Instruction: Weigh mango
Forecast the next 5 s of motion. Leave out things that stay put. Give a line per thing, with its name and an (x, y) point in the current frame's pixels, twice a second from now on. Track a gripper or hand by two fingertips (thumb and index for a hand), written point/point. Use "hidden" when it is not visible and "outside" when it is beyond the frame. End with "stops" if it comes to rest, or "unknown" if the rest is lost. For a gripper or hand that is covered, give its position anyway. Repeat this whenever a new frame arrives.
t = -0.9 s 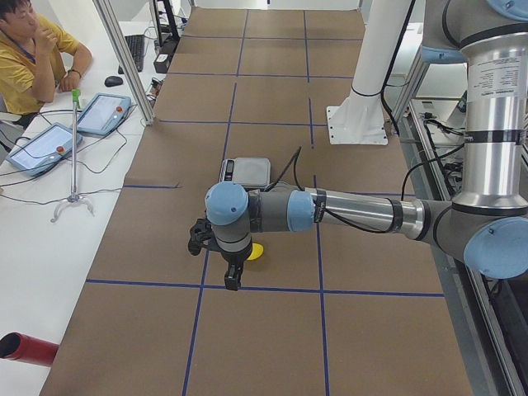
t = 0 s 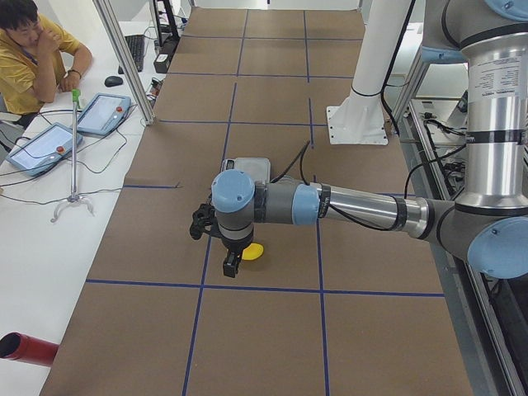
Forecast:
yellow mango: (245, 251) (245, 251) (245, 251) (245, 251) (245, 252) (245, 253) (241, 230) (235, 192) (242, 173) (250, 167) (247, 167)
black robot gripper: (229, 276)/(233, 269) (233, 270)/(237, 261) (237, 264)/(240, 254) (240, 260)/(242, 249) (238, 262)/(241, 251) (237, 265)/(240, 253) (235, 242)/(237, 229) (232, 201)/(234, 189) (241, 182)/(242, 171) (250, 175)/(250, 164) (248, 176)/(248, 165)

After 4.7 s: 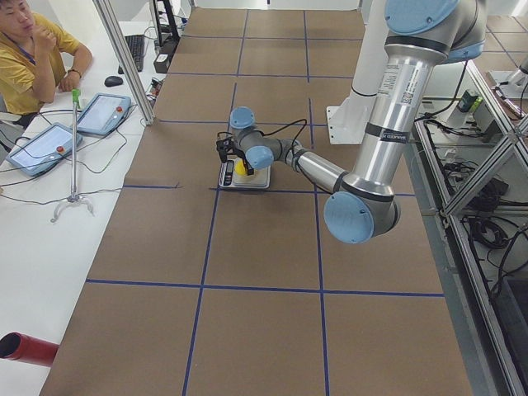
black robot gripper: (250, 175)/(250, 164) (246, 176)/(246, 165) (241, 175)/(241, 164) (218, 185)/(220, 175) (191, 221)/(195, 211) (171, 274)/(176, 263) (173, 293)/(178, 282) (190, 288)/(194, 278) (207, 283)/(211, 273) (213, 281)/(217, 271) (214, 281)/(218, 271)
human hand on the right: (60, 85)/(64, 91) (60, 85)/(64, 91) (60, 85)/(64, 91) (60, 85)/(64, 91) (59, 78)/(62, 83) (56, 63)/(60, 67) outside outside outside outside outside

